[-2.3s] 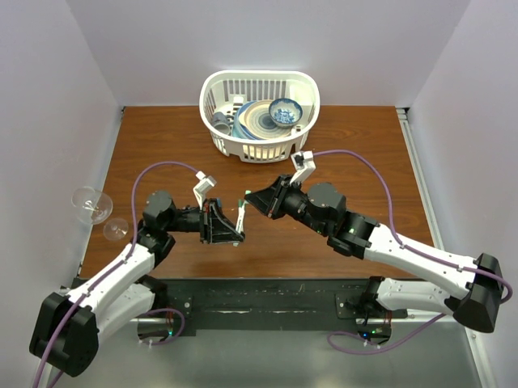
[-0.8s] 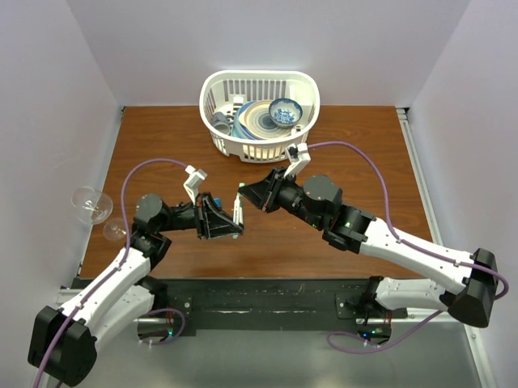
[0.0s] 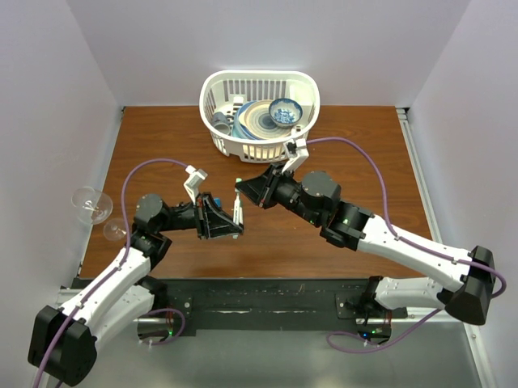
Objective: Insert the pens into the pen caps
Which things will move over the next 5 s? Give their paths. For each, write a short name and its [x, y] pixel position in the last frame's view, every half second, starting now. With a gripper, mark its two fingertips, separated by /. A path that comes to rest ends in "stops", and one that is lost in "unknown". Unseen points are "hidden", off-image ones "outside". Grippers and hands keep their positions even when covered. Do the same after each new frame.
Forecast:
pale green pen cap: [238, 185] [239, 186] [239, 191] [242, 191] [240, 188] [235, 191] [235, 194] [235, 195] [235, 196] [242, 199] [245, 196]
robot's left gripper: [243, 228]/[243, 228] [243, 227]/[243, 228] [243, 227]/[243, 228] [246, 224]/[246, 225] [244, 215]/[244, 215] [240, 222]/[240, 222] [239, 227]/[239, 228] [240, 227]/[240, 228] [240, 228]/[240, 228] [243, 228]/[243, 229] [247, 221]/[247, 222]
robot's right gripper: [237, 184]/[239, 184] [239, 184]/[240, 184] [239, 187]/[240, 187] [242, 194]/[243, 193] [238, 207]/[246, 203] [229, 195]/[245, 185] [227, 188]/[235, 182] [227, 190]/[234, 185] [230, 193]/[230, 193] [235, 198]/[236, 197] [237, 195]/[238, 194]

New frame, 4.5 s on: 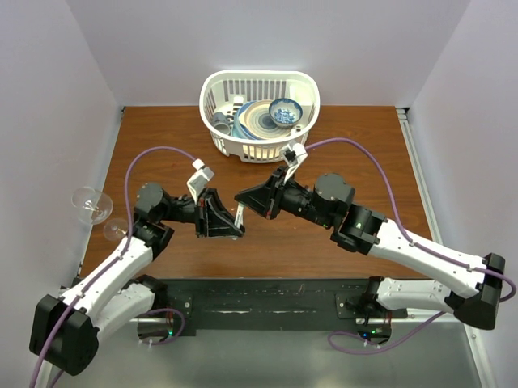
white pen with pale green ends: [239, 218] [241, 215] [242, 212] [235, 218] [235, 219] [235, 222] [232, 228] [234, 231] [235, 205] [246, 204] [253, 216]
pale green pen cap: [242, 200] [246, 196] [249, 195] [240, 200] [240, 203] [242, 206] [238, 210] [239, 214] [240, 187] [248, 187] hidden
robot's left gripper: [244, 229]/[243, 230] [247, 222]/[247, 222] [247, 220]/[246, 220] [241, 227]/[241, 228] [242, 227]/[241, 227] [238, 233]/[237, 234] [237, 236]/[237, 236] [238, 240]/[237, 240] [240, 211]/[241, 211] [251, 215]/[252, 216] [253, 224]/[254, 224]
robot's right gripper: [235, 199]/[236, 199] [238, 195]/[238, 195] [237, 196]/[238, 196] [229, 208]/[229, 207] [232, 209]/[233, 208] [230, 218]/[231, 217] [220, 214]/[221, 214] [230, 225]/[231, 224] [242, 279]/[258, 263] [280, 263]/[302, 249] [285, 267]/[309, 256]

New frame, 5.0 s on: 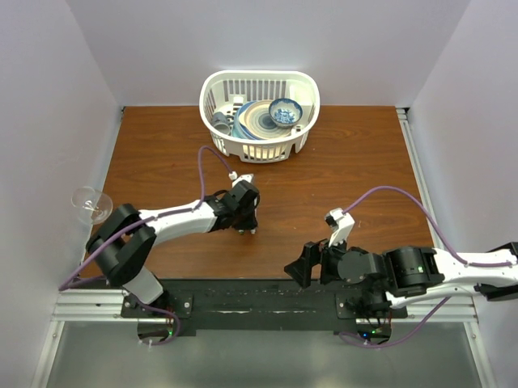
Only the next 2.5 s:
robot's left gripper: [254, 224]/[255, 224] [253, 225]/[260, 224] [246, 196]/[270, 199] [217, 181]/[237, 198] stops
robot's right gripper: [285, 267]/[309, 256] [287, 268]/[311, 257] [289, 259]/[315, 247] [292, 226]/[321, 217] [299, 216]/[328, 208] [305, 214]/[333, 207]

